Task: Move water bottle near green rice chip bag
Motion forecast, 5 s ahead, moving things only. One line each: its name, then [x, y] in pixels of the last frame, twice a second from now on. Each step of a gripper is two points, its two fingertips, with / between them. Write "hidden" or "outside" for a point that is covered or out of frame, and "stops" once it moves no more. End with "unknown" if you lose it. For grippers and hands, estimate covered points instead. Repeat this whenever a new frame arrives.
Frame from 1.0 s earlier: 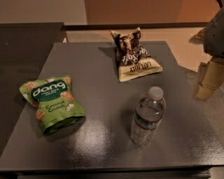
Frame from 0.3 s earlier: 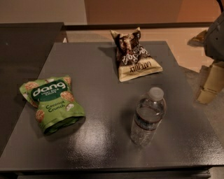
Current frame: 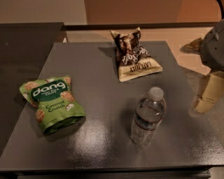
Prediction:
clear plastic water bottle: [148, 117] [148, 117] [148, 117] [148, 117] [148, 117] [147, 116] [145, 114] [136, 100] [126, 85] [113, 81] [100, 81]
robot gripper: [181, 50]/[194, 114] [167, 61]/[186, 128] [154, 71]/[179, 138] [148, 76]/[175, 140] [143, 81]/[169, 138] [138, 91]/[156, 131] [137, 97]/[147, 123] [129, 83]/[136, 109] [121, 68]/[124, 94] [108, 63]/[110, 88] [95, 63]/[98, 87]

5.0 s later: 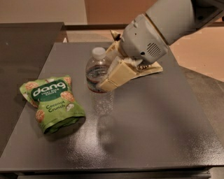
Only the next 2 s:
clear plastic water bottle: [100, 81] [93, 82] [89, 84] [89, 85] [88, 87]
robot gripper: [95, 63]/[98, 87] [88, 64]/[91, 86] [84, 66]/[86, 88] [84, 70]/[86, 90] [83, 73]/[85, 93]

